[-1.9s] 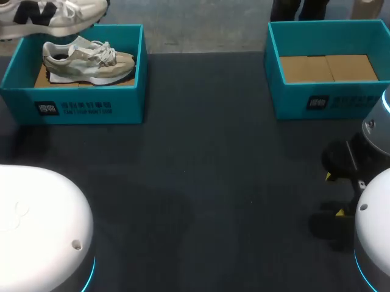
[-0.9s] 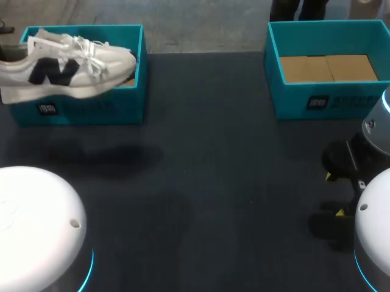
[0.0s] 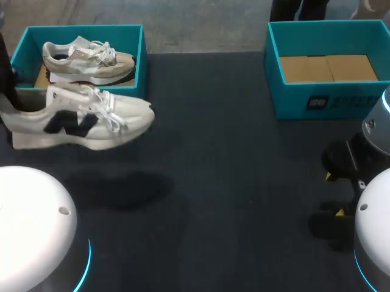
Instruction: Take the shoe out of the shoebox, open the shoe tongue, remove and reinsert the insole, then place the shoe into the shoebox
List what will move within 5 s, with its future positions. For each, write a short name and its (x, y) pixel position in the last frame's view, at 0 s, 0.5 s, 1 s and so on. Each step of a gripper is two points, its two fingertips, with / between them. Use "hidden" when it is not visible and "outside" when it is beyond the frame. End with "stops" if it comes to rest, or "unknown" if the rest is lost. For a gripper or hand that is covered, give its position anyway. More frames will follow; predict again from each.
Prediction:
white sneaker with black logo: (76, 116) (97, 147) (136, 179) (167, 193) (189, 202) (203, 208) (209, 208) (214, 208) stops
robot's left gripper: (12, 124)/outside (34, 157)/(22, 158) (73, 187)/(61, 188) (105, 199)/(94, 199) (132, 205)/(122, 205) (148, 208)/(138, 208) (157, 205)/(148, 205) (161, 207)/(152, 207) (174, 206)/(146, 206) (172, 196)/(136, 203) (148, 180)/(113, 198)

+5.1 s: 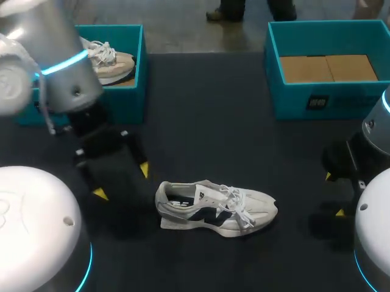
robot's left gripper: (142, 177)/(108, 197) (115, 169)/(83, 194) (99, 168)/(71, 196) (78, 179)/(58, 209) (73, 189)/(59, 220) (79, 193)/(66, 225) (92, 194)/(81, 226) (113, 190)/(105, 220) (122, 188)/(117, 218) (129, 193)/(125, 221) (145, 192)/(142, 220)

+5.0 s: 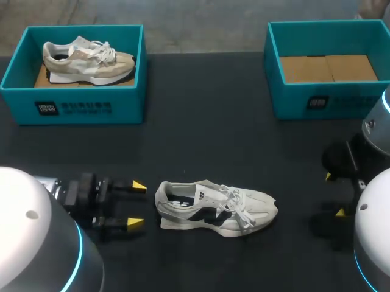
robot's left gripper: (145, 192)/(142, 220) (152, 190)/(148, 217) (160, 191)/(155, 218) (169, 193)/(163, 220) (174, 195)/(168, 222) (178, 195)/(173, 222) (180, 195)/(176, 222) (183, 196)/(179, 223) (185, 194)/(182, 221) stops

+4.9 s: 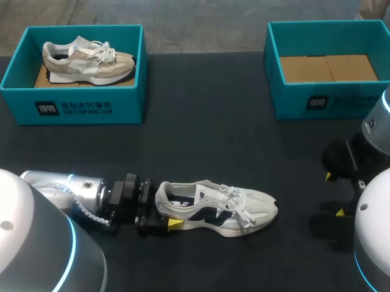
robot's right gripper: (340, 214)/(331, 182) (340, 214)/(331, 182) (340, 214)/(331, 182) (331, 202)/(331, 173) (310, 195)/(328, 173) (280, 185)/(313, 174) (259, 181)/(297, 184) (252, 181)/(290, 182) (230, 187)/(268, 188) (219, 184)/(257, 182) (199, 193)/(236, 189)

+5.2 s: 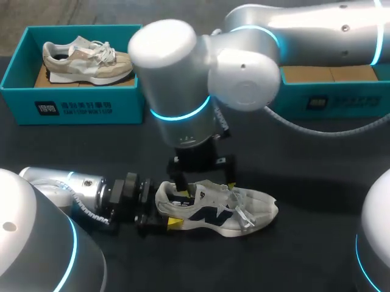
robot's right gripper: (192, 195)/(228, 189) (185, 200)/(219, 191) (197, 203)/(228, 190) (198, 203)/(229, 191) (194, 198)/(225, 186) (197, 203)/(229, 192) (206, 203)/(239, 192) (214, 198)/(247, 187) (224, 197)/(242, 194) (222, 199)/(236, 198) (224, 200)/(226, 200)

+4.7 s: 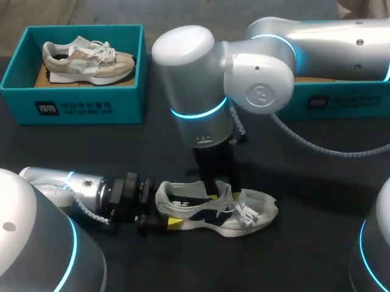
robot's right gripper: (220, 200)/(234, 199) (226, 199)/(227, 199) (246, 196)/(247, 196) (267, 202)/(268, 202) (266, 206)/(275, 207) (249, 197)/(284, 200) (229, 182)/(265, 170) (216, 193)/(239, 164) (209, 193)/(223, 162) (207, 184)/(207, 179) (208, 181)/(208, 181)

